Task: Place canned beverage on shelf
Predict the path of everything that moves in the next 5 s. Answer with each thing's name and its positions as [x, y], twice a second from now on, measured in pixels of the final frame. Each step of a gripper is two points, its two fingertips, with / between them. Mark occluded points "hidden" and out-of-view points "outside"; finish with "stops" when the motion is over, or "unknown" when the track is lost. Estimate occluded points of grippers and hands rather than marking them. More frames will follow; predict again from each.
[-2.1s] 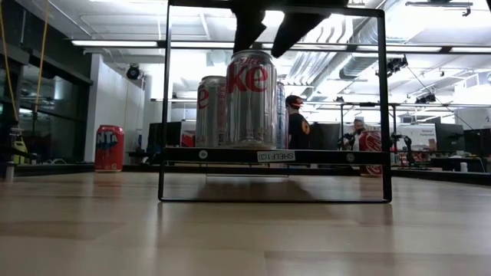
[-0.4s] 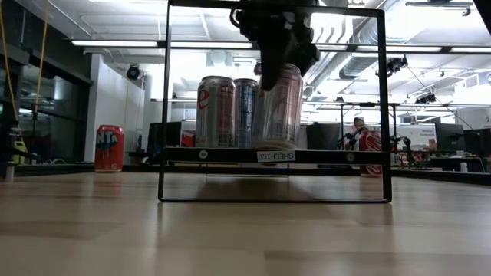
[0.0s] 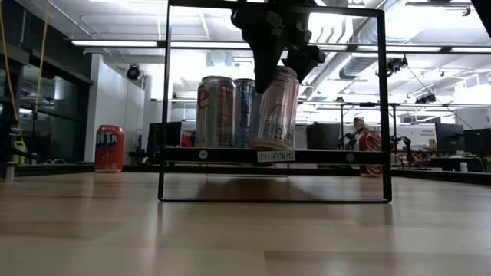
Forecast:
silver Diet Coke can: [275, 109] [285, 112] [275, 110] [274, 111] [274, 112] [273, 113] [273, 113] [273, 113] [273, 113] [269, 114] [263, 114]
robot's left gripper: outside outside outside outside outside outside outside outside outside [159, 68]/[159, 68] [159, 72]/[159, 72]
robot's right gripper: [265, 99]/[287, 105] [274, 100]/[293, 102] [263, 95]/[281, 101] [266, 95]/[281, 100] [262, 92]/[284, 99] [289, 70]/[297, 71] [377, 66]/[371, 69] [392, 57]/[398, 82] [317, 107]/[318, 108] [294, 126]/[294, 126] [280, 121]/[280, 121]

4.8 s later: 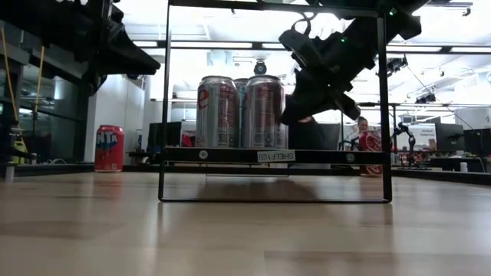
robot's left gripper: [159, 71]/[159, 71] [158, 75]/[158, 75] [179, 94]/[179, 94] [200, 118]/[200, 118] [193, 95]/[193, 95] outside outside outside outside outside outside
robot's right gripper: [283, 124]/[283, 124] [277, 118]/[277, 118] [279, 120]/[279, 120] [279, 119]/[279, 119] [289, 113]/[289, 113] [312, 53]/[312, 53] [312, 53]/[312, 53] [314, 55]/[314, 55] stops

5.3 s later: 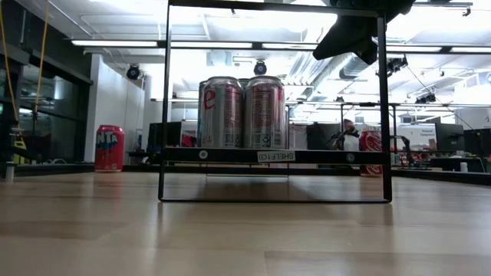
silver Diet Coke can: hidden hidden hidden hidden [104, 7] [175, 4] [236, 3] [252, 4] [243, 6] stops
robot's left gripper: outside outside outside outside outside [193, 2]/outside [220, 6]/outside [236, 6]/outside outside outside outside
robot's right gripper: [314, 57]/[314, 57] [314, 57]/[314, 57] [314, 57]/[314, 57] [315, 59]/[315, 59] [293, 21]/[293, 21] outside outside outside outside/[262, 4] outside/[261, 9] outside/[257, 6]

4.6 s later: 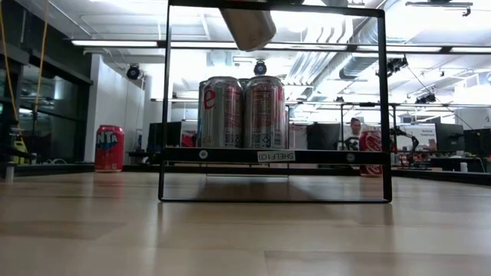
silver Diet Coke can: [244, 10] [246, 6] [261, 2] [264, 1] [266, 1] [266, 0] [266, 0] [272, 2] [317, 12] [362, 46] [313, 65]
robot's right gripper: outside/[259, 8] outside/[256, 6] outside outside outside outside outside outside outside/[298, 19] [409, 41]/[379, 69] [301, 48]/[300, 76]

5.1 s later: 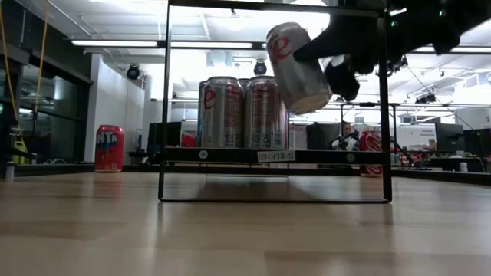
silver Diet Coke can: [298, 68] [284, 94] [278, 103] [279, 103] [282, 103] [282, 103] [282, 103] [282, 103] [282, 103] [287, 104] [295, 106]
robot's right gripper: [296, 56]/[296, 84] [278, 96]/[280, 119] [276, 104]/[280, 129] [280, 109]/[282, 132] [293, 127]/[290, 149] [336, 101]/[327, 132] outside/[356, 54] outside/[329, 4] outside outside/[242, 2] [249, 66]/[249, 66]

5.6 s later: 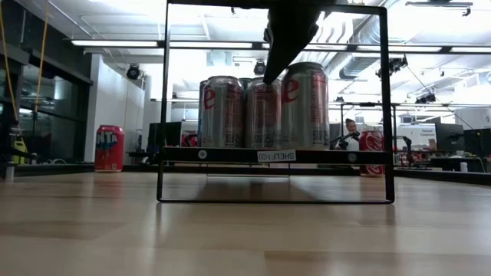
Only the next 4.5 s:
robot's right gripper: [266, 84]/[266, 84] [265, 35]/[265, 35] [291, 29]/[291, 29] [297, 74]/[297, 74] [288, 80]/[288, 80] [275, 64]/[275, 64] [342, 72]/[342, 72] [321, 94]/[321, 94] [312, 98]/[312, 98] [350, 91]/[350, 91]

